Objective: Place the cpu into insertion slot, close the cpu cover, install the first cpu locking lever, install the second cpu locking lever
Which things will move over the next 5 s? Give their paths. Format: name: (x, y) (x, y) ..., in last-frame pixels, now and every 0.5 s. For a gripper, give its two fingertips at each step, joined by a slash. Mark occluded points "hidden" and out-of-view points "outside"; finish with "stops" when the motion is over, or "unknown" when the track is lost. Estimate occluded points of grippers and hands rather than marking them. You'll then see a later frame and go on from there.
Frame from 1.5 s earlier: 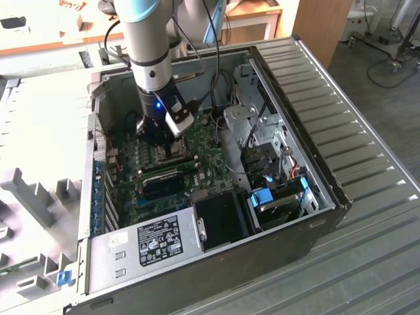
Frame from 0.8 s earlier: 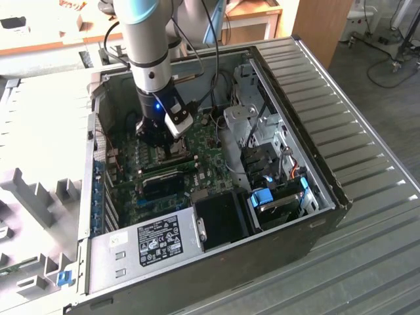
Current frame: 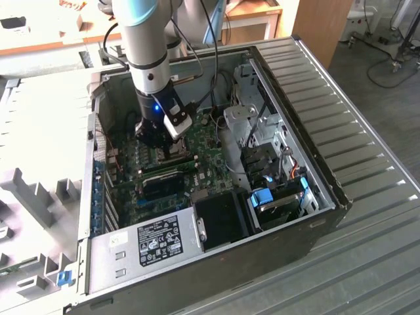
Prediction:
black robot gripper: (166, 159)/(169, 159) (165, 160)/(169, 159) (165, 160)/(168, 159) (164, 160)/(167, 160) (162, 161)/(166, 160) (161, 162)/(164, 161) (160, 162)/(163, 161) stops

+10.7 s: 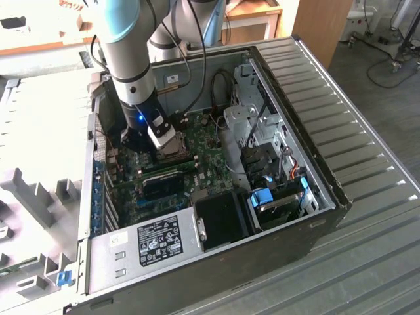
black robot gripper: (154, 165)/(157, 164) (153, 165)/(156, 164) (152, 165)/(156, 164) (152, 165)/(156, 165) (152, 165)/(156, 165) (152, 165)/(156, 165) (152, 163)/(155, 163) (151, 161)/(154, 160) (150, 159)/(154, 158) (150, 156)/(153, 156) (153, 155)/(156, 155)

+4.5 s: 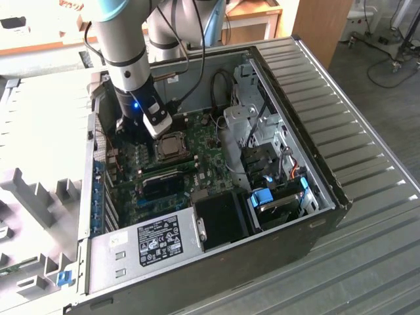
black robot gripper: (150, 156)/(153, 156) (153, 155)/(156, 155) (157, 155)/(160, 154) (160, 153)/(163, 153) (163, 152)/(166, 151) (166, 150)/(169, 149) (169, 148)/(172, 147) (169, 147)/(172, 146) (169, 146)/(172, 145) stops

